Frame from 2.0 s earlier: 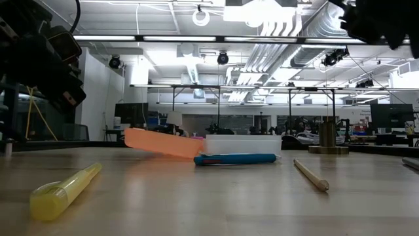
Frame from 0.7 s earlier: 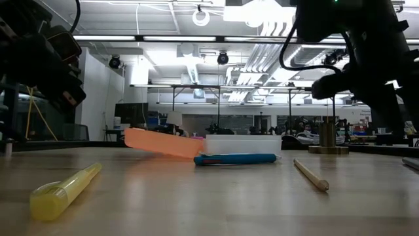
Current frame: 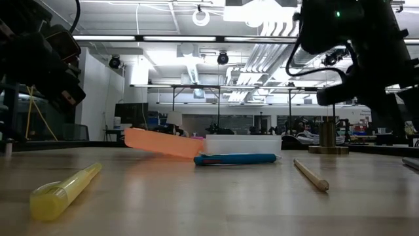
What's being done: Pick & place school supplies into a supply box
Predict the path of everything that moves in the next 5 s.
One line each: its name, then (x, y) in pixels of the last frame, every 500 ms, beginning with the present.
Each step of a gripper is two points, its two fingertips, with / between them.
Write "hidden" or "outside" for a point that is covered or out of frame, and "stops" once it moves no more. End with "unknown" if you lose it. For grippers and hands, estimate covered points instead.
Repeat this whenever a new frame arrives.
gray pen: (416, 164) (416, 164) (416, 164) (416, 164) (416, 164) (416, 163) (389, 140) (315, 67) hidden hidden hidden
robot's right gripper: (406, 140)/outside (414, 169)/outside (411, 176)/outside (411, 177)/outside (409, 178)/outside (414, 178)/(418, 178) (377, 150)/(378, 150) (304, 79)/(304, 80) outside outside outside

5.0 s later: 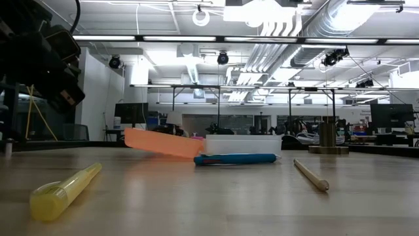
gray pen: hidden hidden (213, 27) (221, 73) (227, 110) (233, 130) (244, 146) (250, 155) stops
robot's left gripper: (72, 85)/(59, 69) (78, 68)/(63, 54) (77, 58)/(60, 43) (76, 61)/(59, 46) (74, 67)/(57, 52) (74, 68)/(57, 53) (73, 67)/(56, 52) (72, 67)/(55, 52) (67, 65)/(49, 49) stops
robot's right gripper: outside outside (210, 14)/(210, 15) (205, 58)/(206, 59) (220, 105)/(221, 106) (224, 124)/(224, 124) (223, 125)/(228, 126) (221, 125)/(227, 127) (216, 103)/(221, 106) (206, 74)/(208, 79) (218, 80)/(217, 84)

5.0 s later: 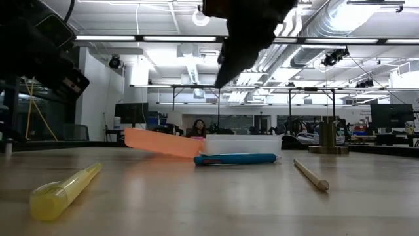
blue pen: (236, 159) (236, 159) (236, 159) (236, 159) (235, 159) (231, 155) (209, 135) hidden hidden hidden hidden
robot's left gripper: (68, 65)/(49, 49) (67, 69)/(49, 53) (66, 71)/(49, 55) (65, 74)/(48, 58) (64, 76)/(47, 60) stops
robot's right gripper: (218, 80)/(217, 84) (228, 115)/(222, 116) (229, 146)/(222, 145) (234, 159)/(227, 157) (234, 174)/(228, 170) (230, 174)/(228, 173) (204, 149)/(203, 149) (171, 68)/(170, 70) outside outside outside

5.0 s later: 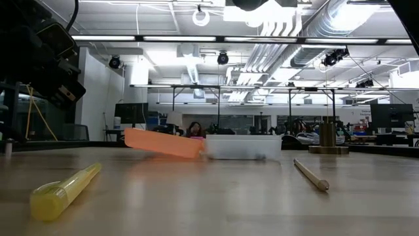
blue pen: hidden hidden (169, 2) (195, 28) (227, 62) (238, 66) (243, 71) (240, 98) (238, 122) (237, 131) (236, 141)
robot's right gripper: outside outside outside (159, 25)/(159, 28) (214, 60)/(214, 61) (236, 72)/(237, 73) (236, 73)/(238, 74) (234, 93)/(236, 93) (232, 125)/(235, 126) (230, 137)/(235, 137) (227, 136)/(233, 136)

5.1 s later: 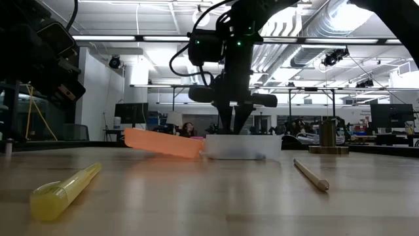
blue pen: (236, 143) (235, 151) stops
wooden pencil: (311, 175) (311, 175) (311, 175) (311, 175) (311, 175) (311, 175) (311, 175) (311, 175) (323, 176) (334, 176) (335, 125)
robot's left gripper: (64, 75)/(47, 58) (64, 75)/(47, 58) (57, 72)/(38, 54) stops
robot's right gripper: (227, 136)/(232, 137) (225, 138)/(231, 139) (230, 100)/(236, 102) (257, 80)/(265, 83) (274, 73)/(283, 75) (290, 100)/(300, 101) (297, 140)/(308, 140) (299, 169)/(311, 168) (300, 183)/(307, 182) (299, 181)/(299, 181) (294, 146)/(294, 146)

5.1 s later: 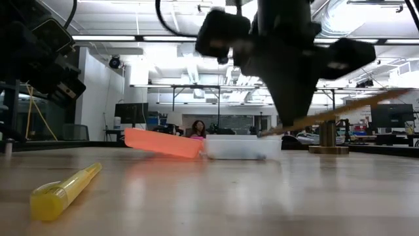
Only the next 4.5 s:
wooden pencil: (335, 113) hidden hidden hidden hidden hidden hidden hidden (194, 35) (220, 64)
robot's right gripper: (293, 132)/(294, 132) (248, 50)/(248, 50) outside outside outside outside outside outside (190, 27)/(190, 27) (216, 64)/(216, 64)

